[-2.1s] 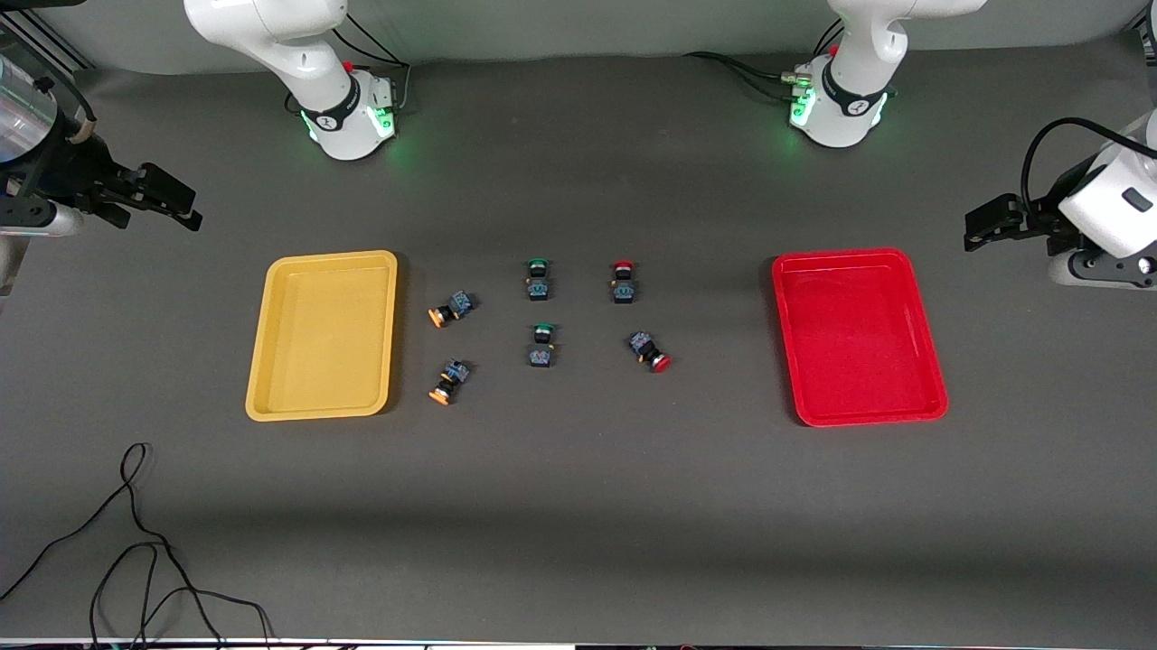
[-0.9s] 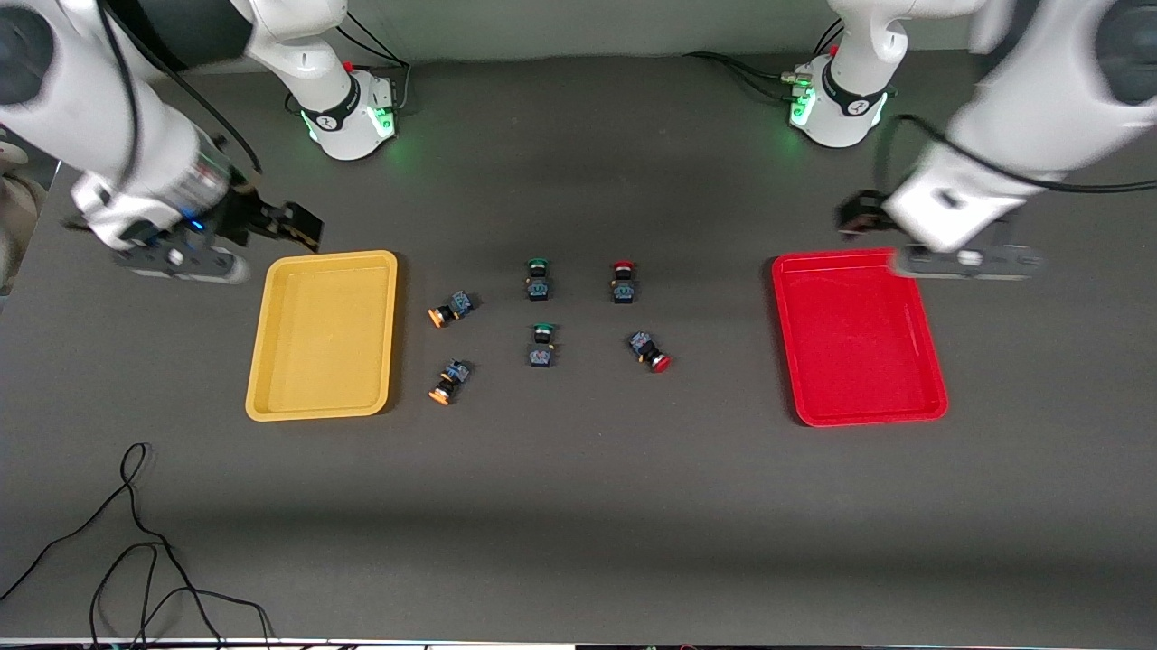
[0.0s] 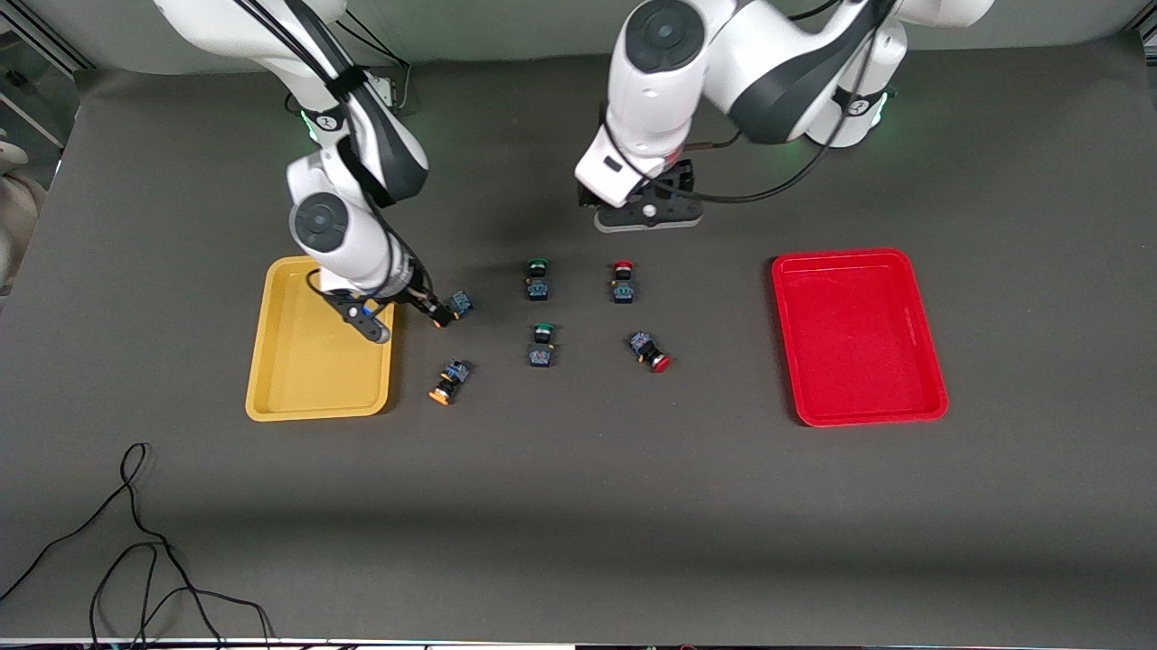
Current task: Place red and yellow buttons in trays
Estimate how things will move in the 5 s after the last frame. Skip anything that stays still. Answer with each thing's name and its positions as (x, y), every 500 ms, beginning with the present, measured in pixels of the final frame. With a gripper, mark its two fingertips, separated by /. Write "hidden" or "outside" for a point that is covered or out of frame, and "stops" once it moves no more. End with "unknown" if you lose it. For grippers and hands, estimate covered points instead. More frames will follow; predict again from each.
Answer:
yellow push button: (452, 309) (452, 309) (452, 309) (422, 306) (380, 303) (338, 299) (328, 298) (331, 299) (333, 300) hidden hidden
red push button: (622, 282) (622, 282) hidden hidden hidden hidden hidden hidden (828, 341) stops
robot's left gripper: (602, 212)/(661, 207) (592, 254)/(642, 250) (602, 281)/(649, 277) (605, 289)/(647, 286) (615, 293)/(634, 290) (670, 317)/(691, 312) (818, 326)/(841, 323) (825, 343)/(846, 342) (822, 343)/(868, 341) (818, 354)/(870, 341) (695, 338)/(739, 311)
robot's right gripper: (410, 287)/(444, 317) (439, 292)/(468, 322) (445, 297)/(467, 321) (438, 300)/(451, 314) (314, 281)/(329, 296) (315, 290)/(329, 302) (327, 292)/(341, 304) (310, 298)/(340, 326) (348, 334)/(386, 362) (418, 369)/(456, 396) (433, 369)/(466, 393)

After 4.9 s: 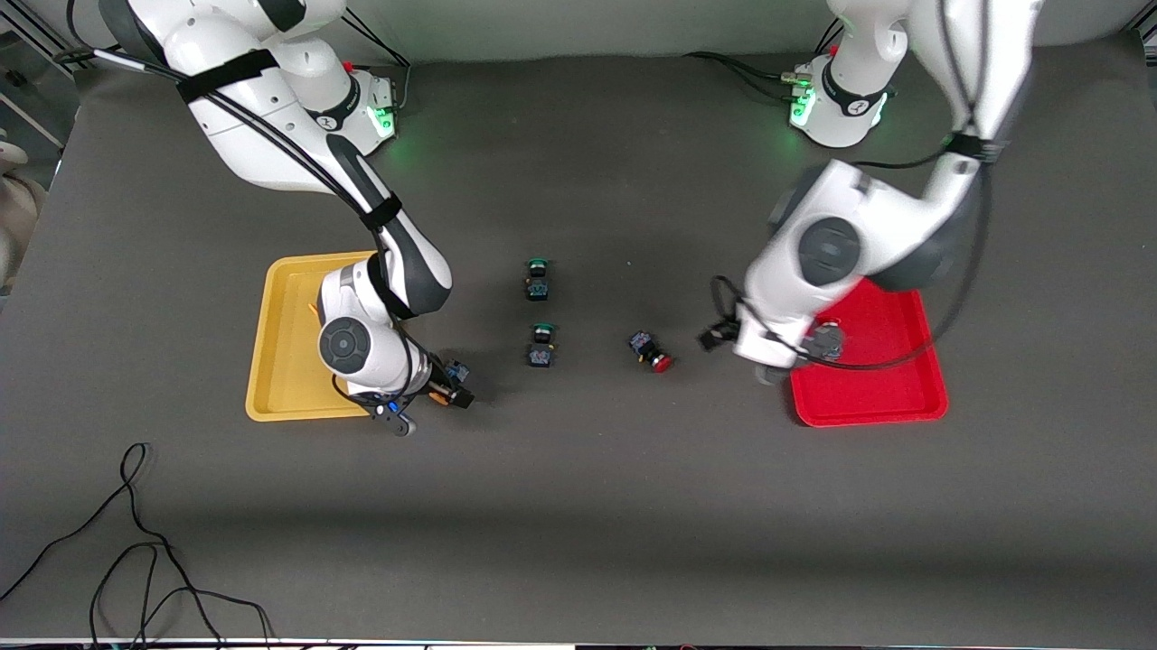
yellow push button: (448, 381) (441, 379) (382, 368) (325, 361) stops
red push button: (649, 352) (649, 352) (649, 352) hidden hidden (689, 374) (689, 374) hidden hidden hidden hidden
robot's left gripper: (715, 342)/(761, 316) (636, 344)/(673, 312) (632, 360)/(667, 330) (637, 361)/(656, 344) (658, 376)/(675, 363) (798, 357)/(800, 356) (740, 363)/(760, 355) (646, 362)/(687, 338) (667, 376)/(704, 352) (678, 371)/(692, 362) (733, 348)/(750, 341)
robot's right gripper: (431, 370)/(466, 396) (448, 375)/(460, 384) (374, 353)/(387, 364) (315, 358)/(327, 368) (329, 360)/(340, 369) (312, 352)/(342, 375) (277, 304)/(318, 328) (232, 278)/(286, 291) (186, 257)/(247, 263) (177, 254)/(239, 259) (165, 216)/(230, 220)

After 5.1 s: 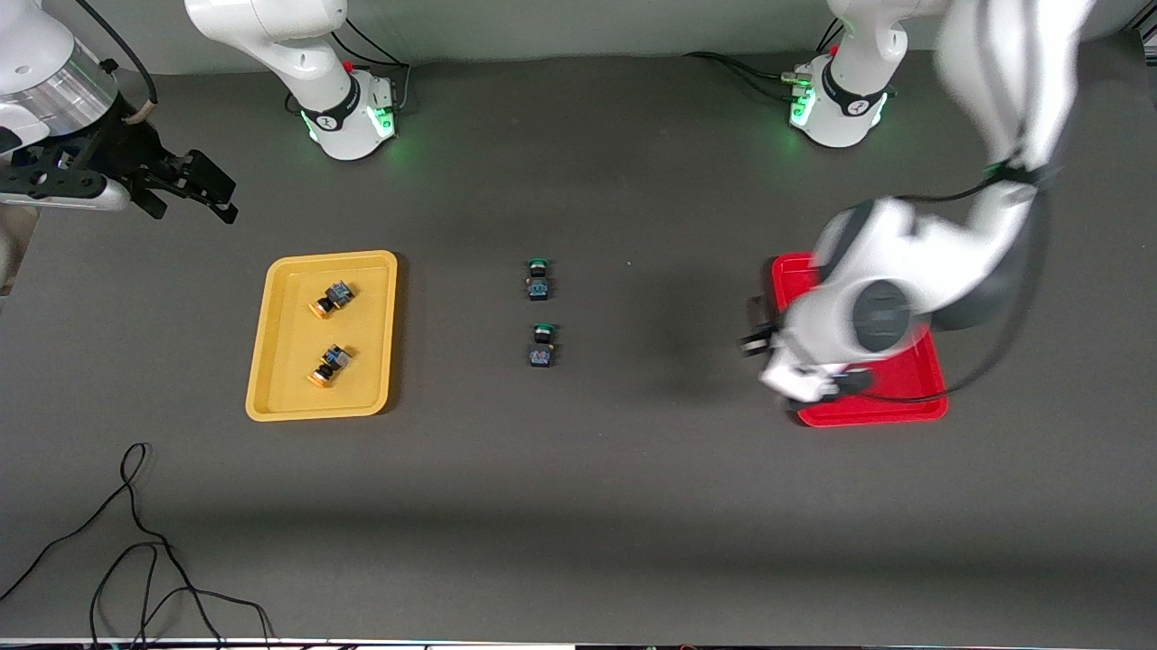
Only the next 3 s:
robot's left gripper: (762, 341)/(781, 335) (877, 339)/(896, 338) (868, 338)/(887, 338) (906, 325)/(964, 324) (965, 272)/(1037, 272) (968, 252)/(1045, 253) (970, 252)/(1046, 253)

